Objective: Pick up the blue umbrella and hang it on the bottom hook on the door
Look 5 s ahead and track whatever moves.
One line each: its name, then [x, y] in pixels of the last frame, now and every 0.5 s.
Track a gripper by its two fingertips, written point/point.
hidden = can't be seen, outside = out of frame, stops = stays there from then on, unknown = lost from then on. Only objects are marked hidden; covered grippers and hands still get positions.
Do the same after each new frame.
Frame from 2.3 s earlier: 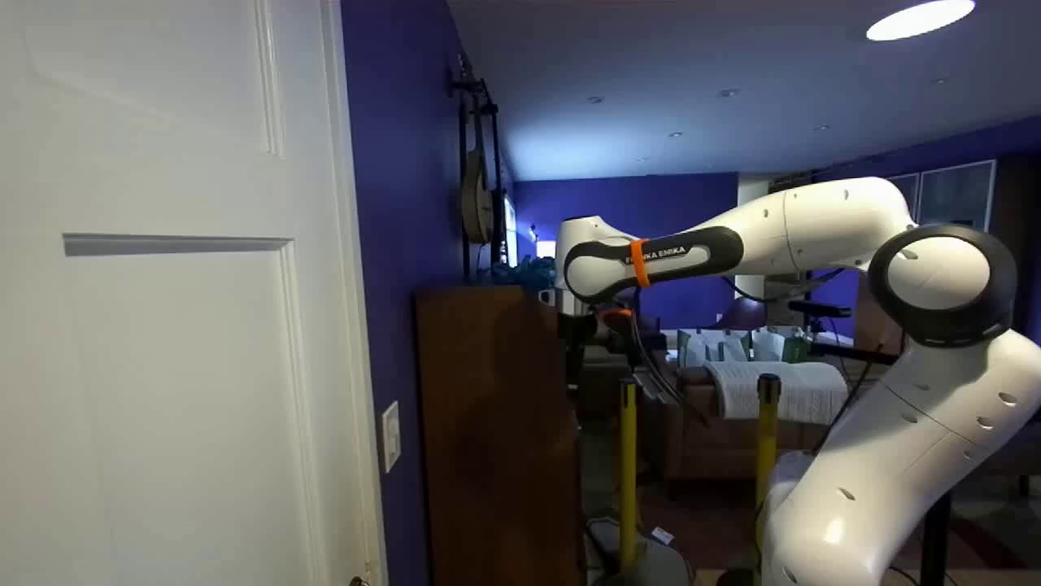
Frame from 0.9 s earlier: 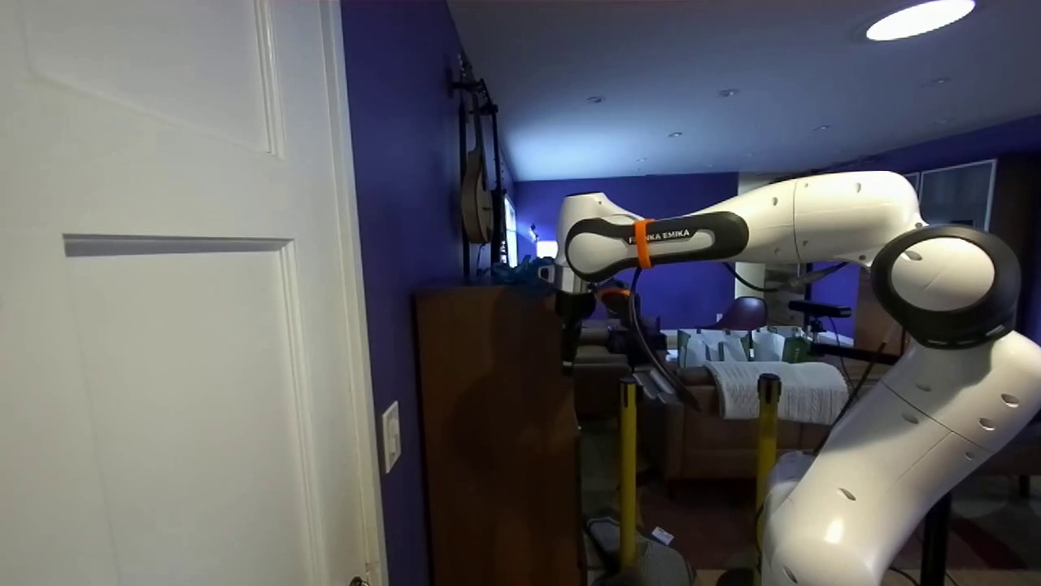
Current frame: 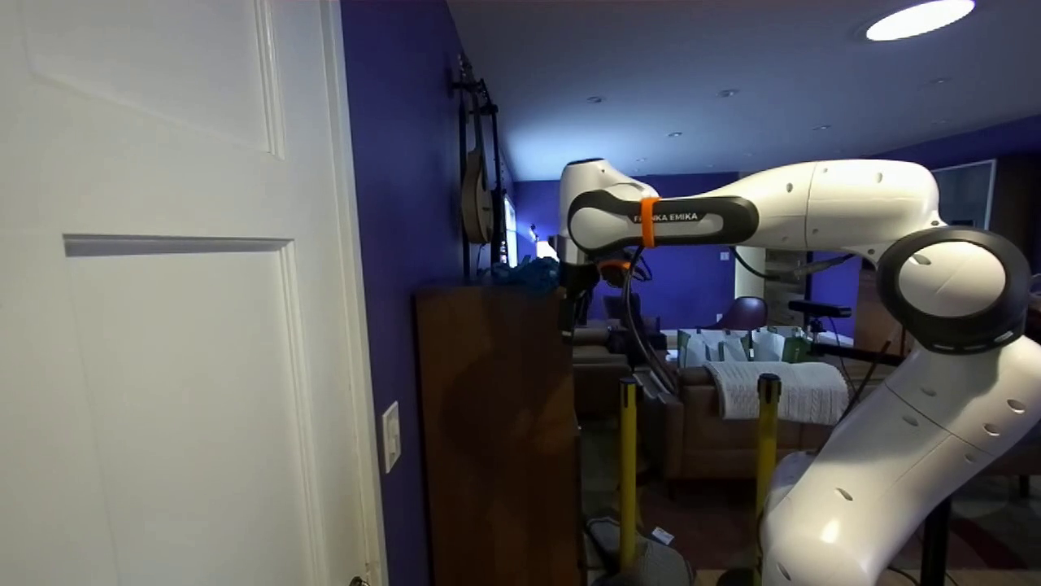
gripper: [582, 324]/[569, 343] [590, 269]/[573, 293] [589, 270]/[573, 294] [587, 251]/[568, 273] [578, 243]/[553, 257] [559, 243]/[533, 249] [550, 248]/[523, 249] [548, 258]/[521, 259] [548, 265]/[521, 265] [545, 273]/[518, 274] [541, 279]/[519, 280]

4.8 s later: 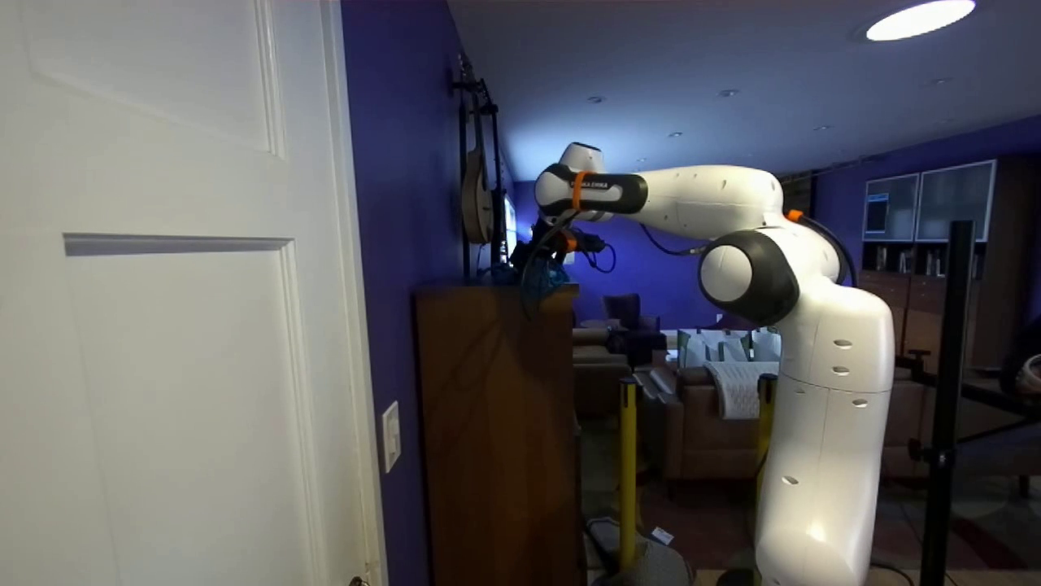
blue umbrella: [530, 273] [530, 272] [531, 269] [536, 263] [537, 260] [529, 278] [523, 303] [520, 317] [509, 333] [497, 366] [491, 392]
gripper: [544, 279]/[517, 279] [537, 280]/[522, 281] [530, 279]/[520, 280] [529, 272]/[521, 273] [533, 270]/[526, 270] [525, 287]/[521, 288] [526, 321]/[523, 323] [527, 324]/[525, 326] [510, 345]/[511, 347] [501, 384]/[504, 384] [493, 418]/[499, 418]

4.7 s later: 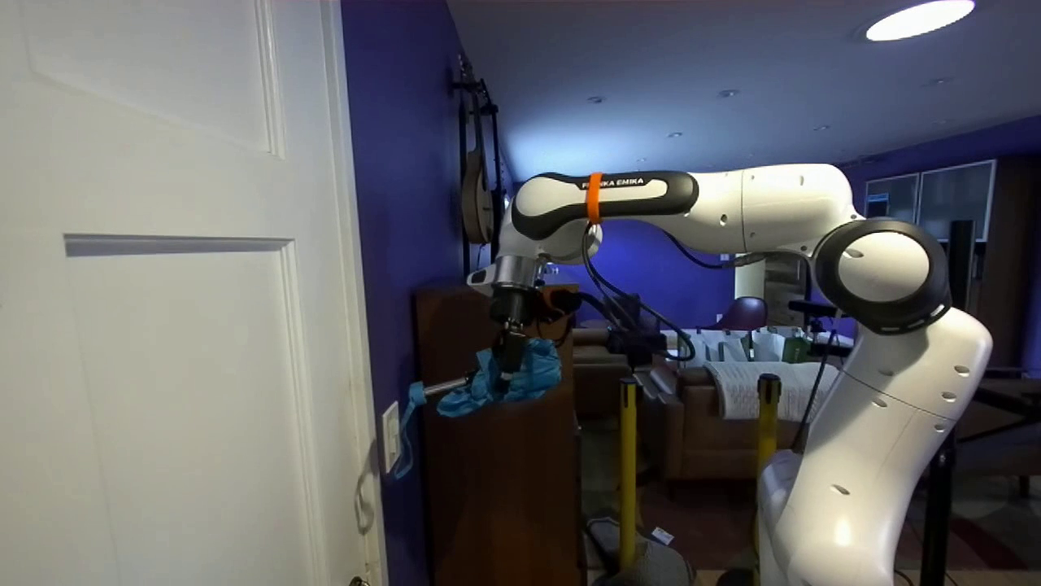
blue umbrella: [494, 379] [490, 399] [484, 429] [476, 465] [462, 512] [457, 529] [457, 529] [453, 535] [445, 548] [434, 562] [422, 576]
gripper: [497, 399]/[501, 399] [493, 418]/[499, 418] [494, 427]/[501, 427] [483, 479]/[493, 478] [470, 533]/[482, 531] [464, 548]/[477, 546] [464, 548]/[477, 546] [463, 552]/[476, 550] [429, 584]/[443, 583] outside outside

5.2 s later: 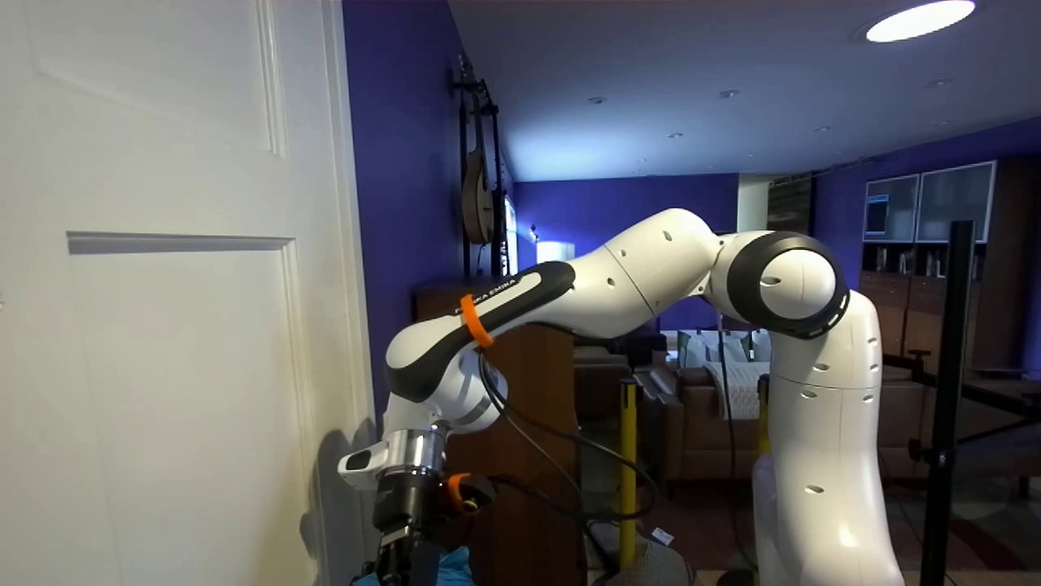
blue umbrella: [418, 581] [401, 584] [387, 584] [382, 584] hidden hidden hidden hidden hidden hidden hidden

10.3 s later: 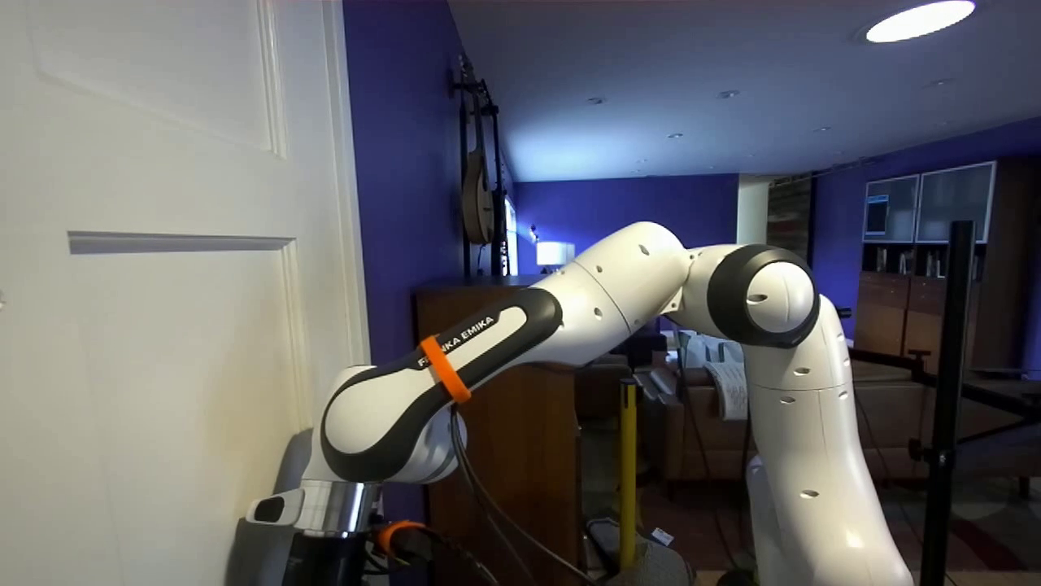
gripper: outside outside outside outside outside outside outside outside [314, 584]/outside [342, 525]/[348, 567] [385, 488]/[393, 527]

